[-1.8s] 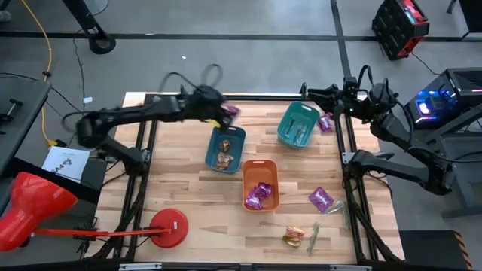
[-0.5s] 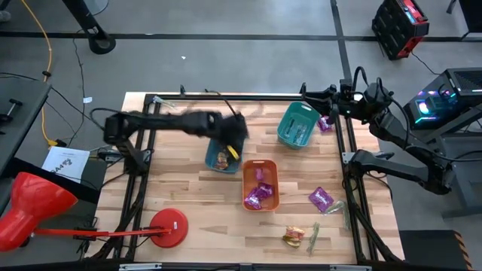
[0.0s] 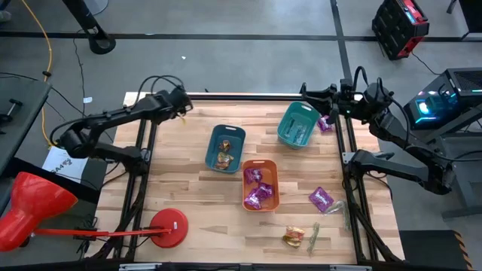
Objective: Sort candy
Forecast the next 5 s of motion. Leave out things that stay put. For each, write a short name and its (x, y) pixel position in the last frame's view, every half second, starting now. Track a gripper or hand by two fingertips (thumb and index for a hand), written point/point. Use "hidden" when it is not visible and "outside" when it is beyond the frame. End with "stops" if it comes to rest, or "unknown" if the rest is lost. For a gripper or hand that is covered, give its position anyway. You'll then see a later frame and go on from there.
hand on the left: outside (168, 256)/(154, 245) (177, 252)/(157, 241) (182, 254)/(164, 238) (194, 259)/(179, 242) (174, 251)/(169, 233) (175, 251)/(168, 230) (180, 257)/(168, 241) (185, 264)/(168, 251) (182, 260)/(165, 245) (189, 257)/(175, 242)
robot's left gripper: (171, 111)/(180, 108) (167, 109)/(171, 102) (167, 109)/(168, 101) (165, 105)/(168, 96) (179, 103)/(183, 95) (162, 93)/(170, 89) (162, 99)/(168, 94) (171, 105)/(177, 99) (167, 125)/(172, 118) (163, 113)/(167, 109) (171, 100)/(171, 100)
robot's right gripper: (306, 98)/(306, 94) (306, 96)/(307, 92) (307, 94)/(308, 88) (305, 98)/(306, 93) (305, 97)/(307, 92) (305, 97)/(307, 93) (305, 97)/(307, 93) (305, 97)/(307, 93) (307, 92)/(309, 89) (301, 90)/(304, 89) (296, 87)/(298, 85)

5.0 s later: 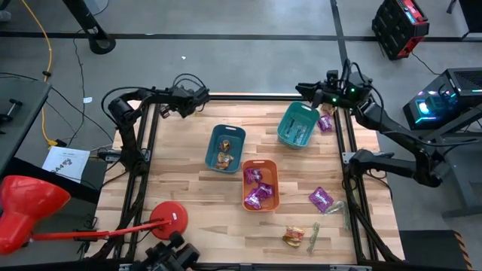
green candy in clear wrapper: hidden hidden hidden hidden hidden (178, 122) (188, 145) hidden hidden hidden hidden
hand on the left: (189, 257)/(175, 242) (170, 253)/(172, 236) (165, 250)/(168, 233) (168, 250)/(169, 232) (186, 257)/(180, 244) outside outside outside outside outside outside
robot's left gripper: (171, 100)/(171, 100) (165, 99)/(165, 99) (165, 101)/(165, 101) (171, 104)/(171, 104) (182, 113)/(182, 113) (186, 140)/(186, 140) (191, 139)/(191, 139) (184, 138)/(185, 140) (189, 142)/(186, 151) (186, 149)/(185, 153) (193, 139)/(193, 140)
robot's right gripper: (296, 87)/(298, 85) (298, 87)/(298, 87) (298, 87)/(298, 87) (298, 88)/(298, 88) (298, 86)/(298, 86) (299, 83)/(299, 83) (303, 81)/(303, 81) (296, 95)/(296, 95) (294, 109)/(294, 109) (292, 104)/(292, 104) (309, 103)/(309, 103)

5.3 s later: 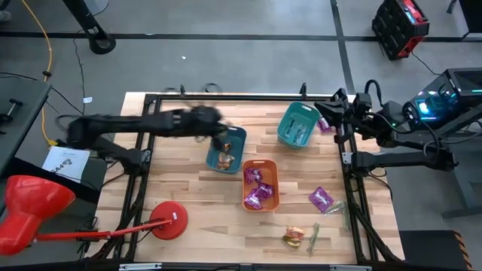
purple candy packet: (325, 123) (325, 123) (325, 123) (325, 123) hidden hidden hidden (325, 124) (306, 136) (287, 149) (268, 175)
green candy in clear wrapper: (200, 137) (250, 134) (300, 130) (303, 130) (303, 131) (298, 132) (284, 130) stops
teal plastic bin: (298, 125) (298, 125) (298, 125) (298, 125) (298, 125) (294, 125) (278, 123) stops
robot's left gripper: (226, 127)/(226, 127) (297, 115)/(297, 115) (298, 116)/(301, 122) (255, 102)/(259, 109) (222, 107)/(225, 114) (192, 77)/(196, 85) (180, 66)/(186, 70) (173, 62)/(179, 66) (179, 65)/(184, 69) (207, 78)/(214, 82) (214, 72)/(219, 74)
robot's right gripper: (315, 104)/(315, 104) (320, 99)/(320, 99) (314, 92)/(314, 92) (309, 101)/(318, 100) (329, 114)/(329, 114) (316, 128)/(316, 128) (307, 117)/(307, 117) (321, 119)/(328, 120) (319, 127)/(324, 127) (287, 128)/(288, 127) (266, 178)/(267, 176)

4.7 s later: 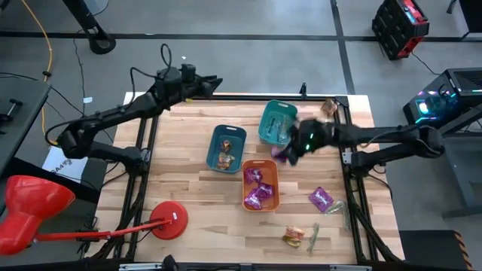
purple candy packet: (279, 154) (261, 190) stops
purple candy packet: (321, 199) (321, 199) (321, 199) hidden hidden hidden (258, 184) stops
green candy in clear wrapper: (313, 238) (313, 238) (313, 238) (313, 238) (313, 238) (313, 238) (313, 238) (313, 238) (313, 238) (313, 238) (310, 221)
robot's left gripper: (216, 77)/(221, 79) (212, 71)/(216, 73) (238, 96)/(237, 98) (236, 116)/(233, 120) (225, 118)/(228, 123) (215, 101)/(219, 107) (214, 104)/(218, 110) (206, 95)/(209, 103) (208, 98)/(210, 105) (208, 98)/(210, 105) (203, 83)/(206, 91)
robot's right gripper: (277, 157)/(277, 156) (260, 181)/(262, 177) (298, 161)/(303, 155) (317, 199)/(323, 195) (320, 201)/(324, 196) (314, 187)/(315, 186) (266, 178)/(267, 177) (280, 192)/(286, 185) (311, 239)/(321, 239) (312, 229)/(321, 229) (311, 212)/(311, 212)

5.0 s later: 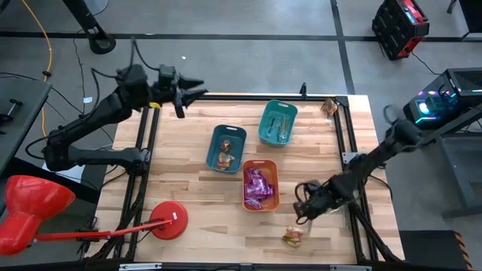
green candy in clear wrapper: (310, 221) (285, 129) (276, 123) stops
green candy in clear wrapper: (332, 209) (332, 209) (332, 209) hidden hidden hidden hidden hidden (303, 188) (293, 162) (284, 137)
robot's left gripper: (203, 83)/(206, 91) (206, 88)/(209, 96) (210, 101)/(210, 107) (206, 98)/(206, 104) (206, 98)/(206, 104) (206, 98)/(206, 103) (205, 97)/(205, 101) (205, 96)/(205, 100) (191, 78)/(188, 84) (219, 101)/(218, 104) (226, 105)/(225, 107)
robot's right gripper: (311, 212)/(311, 212) (296, 119)/(296, 119) (279, 115)/(285, 114) (303, 174)/(311, 169) (333, 217)/(344, 214) (332, 207)/(340, 202) (320, 199)/(328, 194) (311, 194)/(321, 195) (307, 175)/(307, 175) (285, 117)/(285, 117) (276, 123)/(282, 122)

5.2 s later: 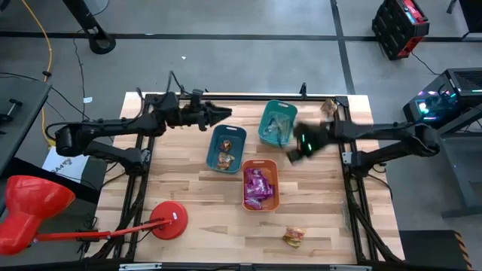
green candy in clear wrapper: (346, 216) (346, 216) (346, 216) hidden hidden hidden hidden hidden hidden (273, 131) (272, 129)
robot's left gripper: (231, 110)/(231, 113) (237, 117)/(237, 120) (237, 114)/(237, 117) (237, 114)/(237, 117) (235, 109)/(235, 112) (236, 112)/(235, 116) (236, 115)/(234, 118) (235, 113)/(234, 116) (234, 109)/(232, 110) (231, 89)/(229, 92) (231, 108)/(227, 111)
robot's right gripper: (291, 160)/(296, 157) (334, 213)/(341, 210) (352, 220)/(352, 220) (345, 224)/(345, 224) (328, 200)/(328, 200) (321, 199)/(323, 198) (311, 200)/(319, 197) (315, 191)/(321, 188) (315, 187)/(317, 187) (289, 136)/(290, 136) (280, 116)/(287, 117)

